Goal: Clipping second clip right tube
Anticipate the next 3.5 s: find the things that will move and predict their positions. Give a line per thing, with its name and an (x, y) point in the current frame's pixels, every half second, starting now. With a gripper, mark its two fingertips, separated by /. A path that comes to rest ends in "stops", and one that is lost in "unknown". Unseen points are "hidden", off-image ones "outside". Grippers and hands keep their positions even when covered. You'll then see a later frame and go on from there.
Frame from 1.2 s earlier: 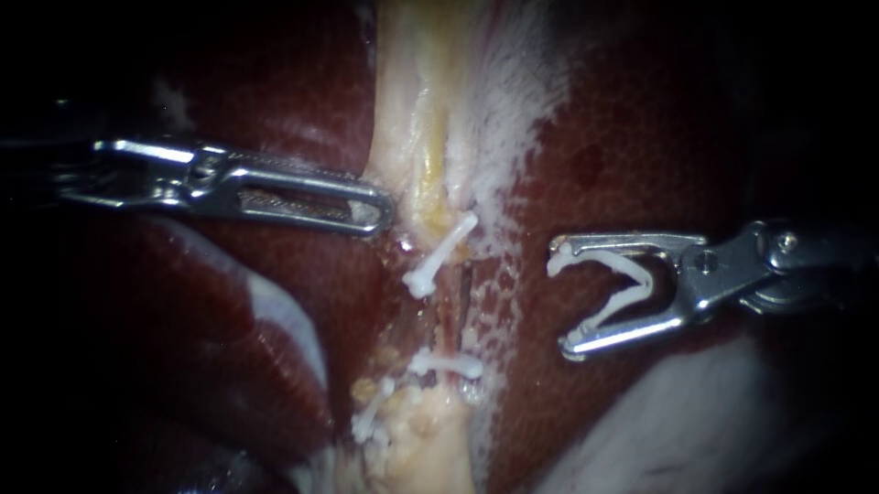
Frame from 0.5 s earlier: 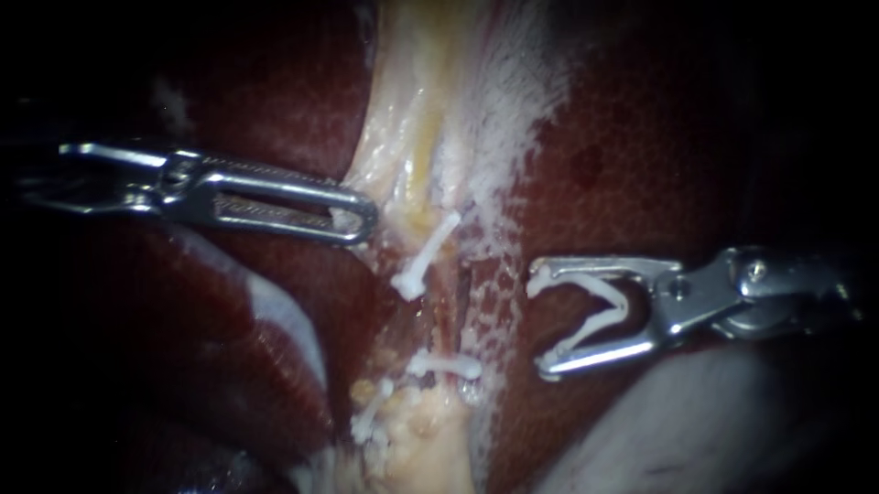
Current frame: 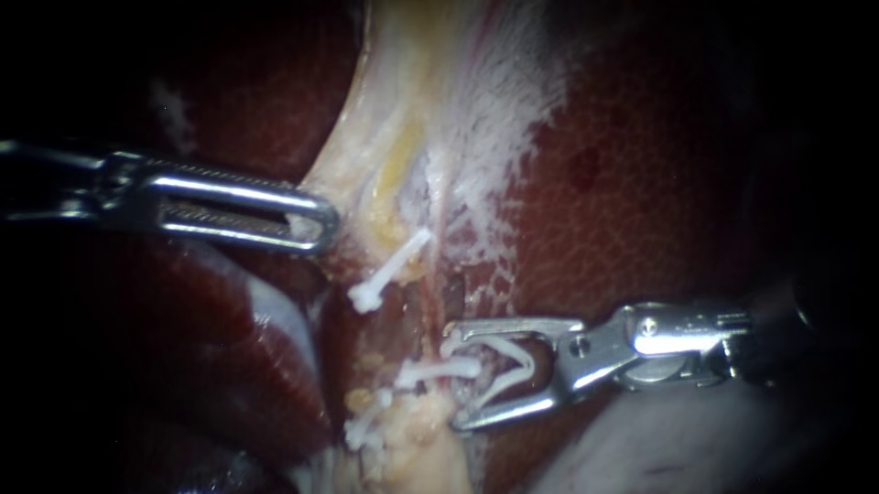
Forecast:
white surgical clip: (492, 370) (484, 366) (477, 362) (455, 369) (432, 382) (438, 363) (444, 351) (444, 351)
pale gallbladder tissue: (393, 144) (382, 146) stops
left gripper: (335, 218)/(330, 235) (314, 219)/(309, 235) (293, 220)/(288, 236) (295, 220)/(291, 236) (301, 219)/(297, 236) stops
right gripper: (448, 331)/(455, 425) (444, 328)/(448, 420) (439, 325)/(442, 414) (420, 331)/(415, 424) (402, 347)/(391, 434) (398, 346)/(389, 396) (399, 344)/(396, 366) (398, 344)/(396, 365)

